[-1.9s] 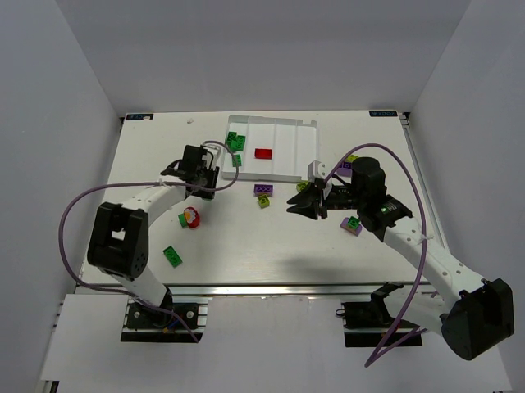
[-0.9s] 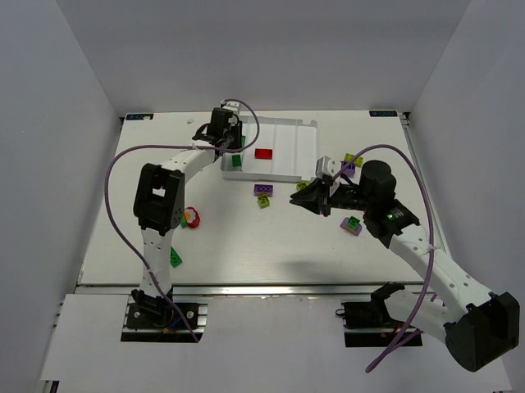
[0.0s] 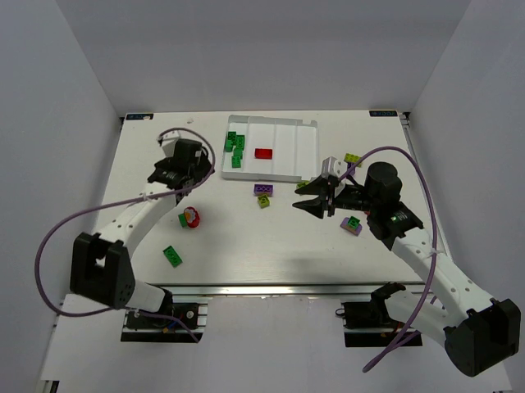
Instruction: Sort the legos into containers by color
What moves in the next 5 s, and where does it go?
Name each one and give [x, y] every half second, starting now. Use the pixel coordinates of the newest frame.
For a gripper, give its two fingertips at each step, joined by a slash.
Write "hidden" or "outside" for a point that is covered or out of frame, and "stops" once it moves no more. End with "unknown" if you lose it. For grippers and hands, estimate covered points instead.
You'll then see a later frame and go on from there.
round red flower brick: [192, 217] [192, 217] hidden hidden hidden [192, 217] [193, 216] [222, 180] [246, 179] [253, 173] [254, 174]
small green brick: [183, 220] [183, 220] [183, 221] [184, 221] [183, 221] [184, 220] [185, 218] hidden [249, 189] [256, 182] [258, 184]
robot's left gripper: [181, 180]/[204, 168] [170, 216]/[193, 203] [192, 200]/[217, 204] [184, 195]/[203, 212] [184, 207]/[196, 228] [188, 204]/[198, 225] [190, 207]/[198, 223] [217, 176]/[230, 190] [238, 175]/[251, 175] [245, 166]/[255, 162] [245, 173]/[254, 169]
robot's right gripper: [292, 203]/[294, 191] [292, 203]/[294, 191] [291, 204]/[293, 192] [291, 205]/[293, 194] [292, 205]/[293, 193] [292, 205]/[293, 193] [292, 205]/[293, 193] [292, 198]/[293, 196] [285, 201]/[296, 182] [258, 209]/[272, 192] [247, 203]/[265, 187]

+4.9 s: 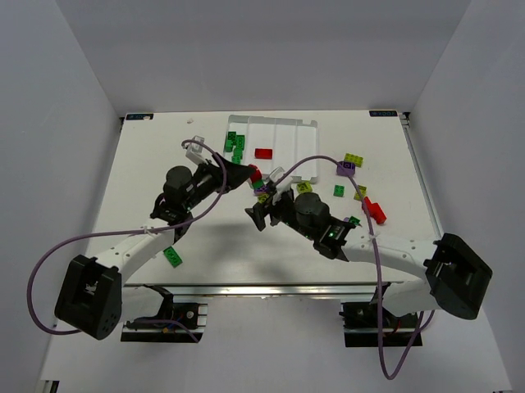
round red flower brick: [254, 174] [254, 174] [255, 175] [248, 171] [244, 165] [256, 150] [258, 147] [254, 149] [253, 149] [253, 149] hidden
small green brick: [258, 183] [258, 184] [258, 185] [259, 188] [266, 185] [299, 162] [309, 156] [289, 154] [254, 151] [242, 153] hidden
robot's left gripper: [245, 172]/[255, 168] [246, 173]/[255, 170] [247, 174]/[256, 171] [241, 173]/[251, 171] [231, 162]/[239, 160] [248, 137]/[260, 134] [247, 143]/[258, 139] [233, 132]/[255, 128] [194, 157]/[219, 156] [198, 162]/[224, 163] [198, 164]/[223, 164]
robot's right gripper: [246, 207]/[265, 190] [248, 192]/[264, 179] [251, 189]/[260, 181] [251, 189]/[259, 182] [259, 191]/[267, 185] [300, 155]/[310, 150] [303, 160]/[313, 154] [290, 172]/[297, 164] [243, 147]/[248, 140] [238, 156]/[242, 151] [229, 162]/[237, 150]

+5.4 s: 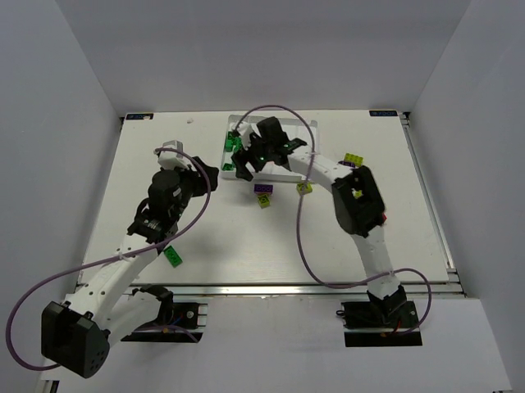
long green brick: [172, 256] [172, 256] [172, 256] [173, 256] [179, 254] [185, 254] [192, 255] [196, 256] [202, 259] [206, 255] [229, 189]
robot's left gripper: [198, 172]/[217, 169] [182, 216]/[203, 203] [156, 243]/[178, 227] [160, 254]/[182, 240] [172, 251]/[192, 237] [179, 252]/[198, 241] [190, 249]/[204, 243] [189, 254]/[209, 246] [195, 261]/[214, 255] [202, 258]/[211, 255] [242, 176]/[251, 174]
robot's right gripper: [236, 174]/[248, 158] [268, 199]/[270, 184] [286, 209]/[294, 188] [288, 203]/[297, 183] [289, 203]/[299, 181] [289, 202]/[300, 181] [289, 201]/[300, 179] [289, 201]/[300, 179] [289, 201]/[300, 179] [290, 200]/[301, 178] [304, 182]/[304, 182]

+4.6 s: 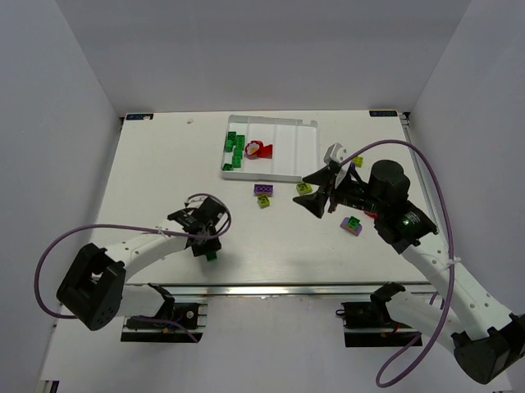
long green brick: [209, 251] [235, 172] [237, 140] [237, 140] [240, 141] stops
robot's left gripper: [205, 252]/[215, 249] [244, 161]/[253, 159] [232, 129]/[240, 127] [227, 135]/[244, 131] [205, 136]/[228, 130] [214, 158]/[235, 156] [204, 146]/[227, 147] stops
robot's right gripper: [293, 196]/[301, 180] [305, 183]/[305, 183] [306, 181]/[306, 181] [301, 188]/[312, 172] [320, 176]/[335, 161] [323, 186]/[339, 179] [329, 187]/[348, 185] [331, 189]/[347, 189] [332, 190]/[344, 190] [332, 191]/[342, 191] [315, 187]/[323, 184]

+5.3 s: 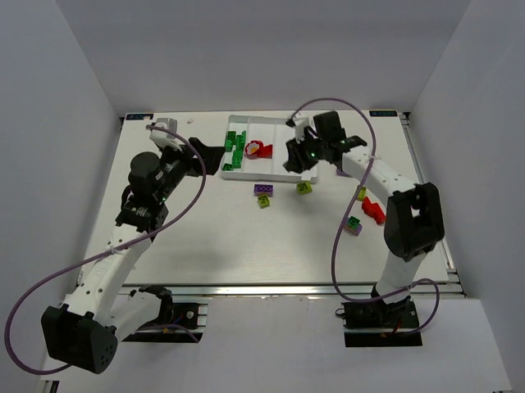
light purple rounded brick: [351, 227] [351, 227] hidden hidden [351, 227] [351, 227] [351, 227] [350, 224] [339, 208] [302, 187] [290, 203]
small green brick: [353, 222] hidden hidden hidden [353, 222] [353, 222] hidden hidden hidden [304, 179] [298, 197]
robot's left gripper: [199, 146]/[223, 147] [188, 145]/[213, 146] [188, 145]/[214, 147] [189, 146]/[214, 147] [207, 154]/[219, 154] [221, 163]/[233, 165] [220, 162]/[233, 164] [220, 162]/[233, 164] [228, 160]/[241, 165] [254, 174]/[262, 190] [266, 185]/[272, 200]
robot's right gripper: [287, 168]/[293, 164] [243, 156]/[247, 151] [235, 159]/[239, 154] [228, 164]/[237, 153] [280, 164]/[294, 148] [341, 221]/[354, 206] [347, 226]/[355, 214] [348, 225]/[353, 218] [334, 205]/[338, 198] [300, 181]/[300, 176] [296, 203]/[295, 196]

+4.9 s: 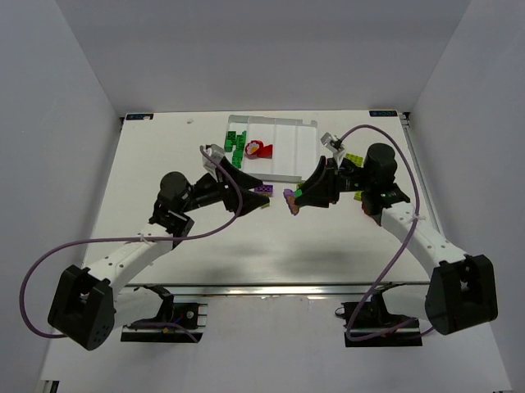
light purple rounded brick: [290, 201] [289, 207] [286, 210] [284, 213] [282, 214] [283, 215] [285, 209] [284, 189] [282, 171] [282, 162] [285, 159]
small green brick: [299, 196] [297, 200] [294, 204] [290, 207] [289, 208] [289, 209] [294, 204] [303, 191] [312, 180] [315, 175] [302, 167]
robot's left gripper: [263, 182]/[269, 198] [269, 190]/[274, 206] [275, 197]/[279, 212] [280, 202]/[282, 214] [282, 206]/[283, 214] [282, 209]/[283, 216] [283, 208]/[285, 215] [277, 204]/[280, 210] [282, 155]/[290, 157] [275, 151]/[290, 153] [252, 143]/[275, 147]
robot's right gripper: [294, 200]/[293, 194] [293, 207]/[292, 201] [289, 210]/[288, 203] [286, 213]/[284, 206] [285, 215]/[283, 208] [285, 215]/[283, 208] [290, 212]/[289, 205] [295, 202]/[295, 195] [307, 182]/[312, 174] [309, 179]/[314, 170] [305, 175]/[310, 168]

